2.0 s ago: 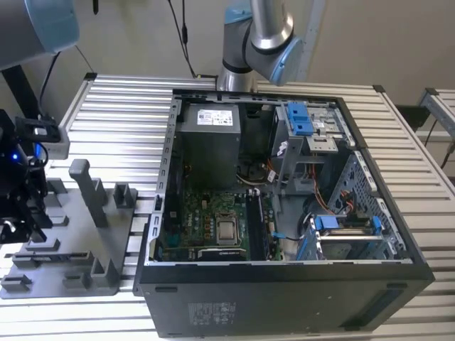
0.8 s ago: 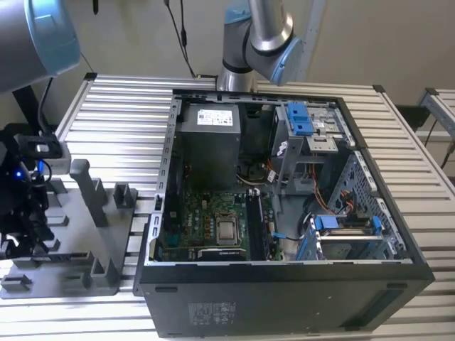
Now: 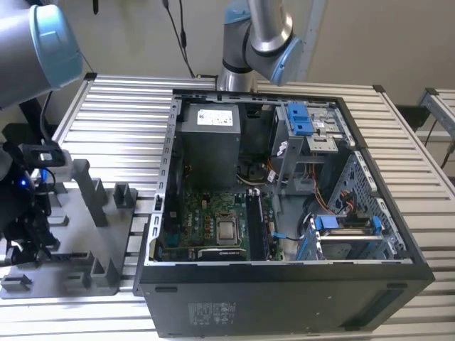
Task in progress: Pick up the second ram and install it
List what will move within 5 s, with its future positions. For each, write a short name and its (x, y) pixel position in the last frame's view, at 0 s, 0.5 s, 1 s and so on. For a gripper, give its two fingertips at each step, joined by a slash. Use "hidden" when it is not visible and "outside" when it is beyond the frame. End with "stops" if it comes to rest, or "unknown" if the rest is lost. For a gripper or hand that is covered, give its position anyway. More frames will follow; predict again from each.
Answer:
RAM stick: (52, 259) (52, 259) (52, 259) (52, 258) (52, 257) (52, 256) (52, 256) (51, 255) (48, 250) (42, 243) (36, 235)
black robot gripper: (48, 259)/(55, 246) (50, 262)/(57, 248) (52, 264)/(58, 250) (52, 260)/(56, 252) (53, 258)/(55, 254) (53, 258)/(54, 254) (53, 258)/(54, 254) (52, 257)/(53, 253) (48, 251)/(50, 248) (43, 245)/(45, 241) (37, 236)/(39, 233)

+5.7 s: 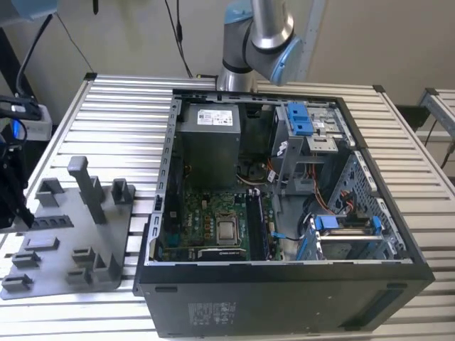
RAM stick: (27, 224) (25, 222) (22, 220) (18, 215) (13, 208) (6, 199) (1, 190) (1, 183) (0, 175) (0, 164) (0, 153)
black robot gripper: (29, 225)/(31, 222) (27, 224)/(29, 220) (24, 221)/(26, 217) (20, 216)/(22, 212) (15, 209)/(17, 205) (8, 200)/(10, 196) (1, 191)/(4, 188) outside outside outside outside

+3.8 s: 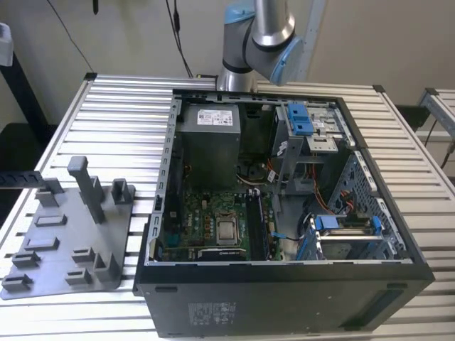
RAM stick: (0, 180) (0, 169) (0, 158) (0, 148) (0, 139) (0, 130) (0, 130) (0, 129) (0, 129) (0, 129) (8, 128)

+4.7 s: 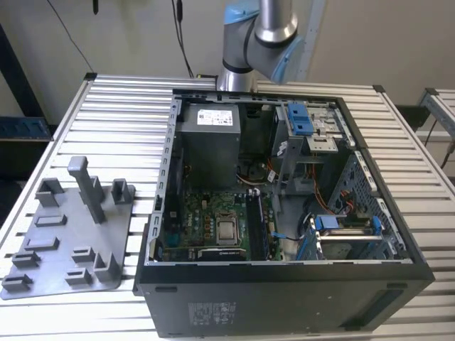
RAM stick: (0, 129) (14, 128) (28, 128) (42, 127) (56, 127) (71, 126) (87, 126) (105, 125) (123, 125) (140, 125) (158, 124)
black robot gripper: outside outside outside outside (54, 129)/(58, 125) (64, 128)/(67, 125) (81, 128)/(84, 124) (100, 128)/(102, 124) (117, 127)/(120, 124) (135, 127)/(137, 123) (153, 126)/(155, 123)

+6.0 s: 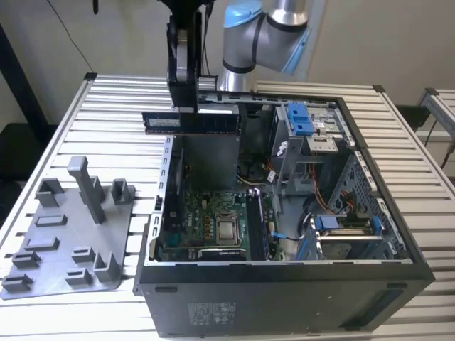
RAM stick: (191, 124) (208, 123) (224, 122) (241, 121) (257, 121) (272, 121) (287, 120) (293, 120) (294, 120) (295, 120) (291, 117)
black robot gripper: (188, 126)/(189, 122) (206, 125)/(206, 122) (223, 125)/(223, 121) (240, 124)/(240, 120) (257, 123)/(256, 120) (273, 123)/(272, 119) (288, 122)/(286, 119) (295, 122)/(293, 119) (296, 122)/(293, 119) (296, 122)/(294, 119) (293, 119)/(291, 116)

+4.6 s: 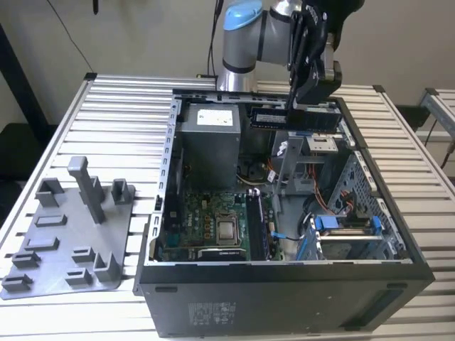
RAM stick: (295, 120) (290, 116) (286, 113) (281, 109) (276, 105) (274, 104) stops
black robot gripper: (296, 122)/(294, 119) (292, 118)/(290, 115) (287, 114)/(285, 111) (282, 111)/(280, 107) (277, 107)/(276, 104) (275, 105)/(273, 102) stops

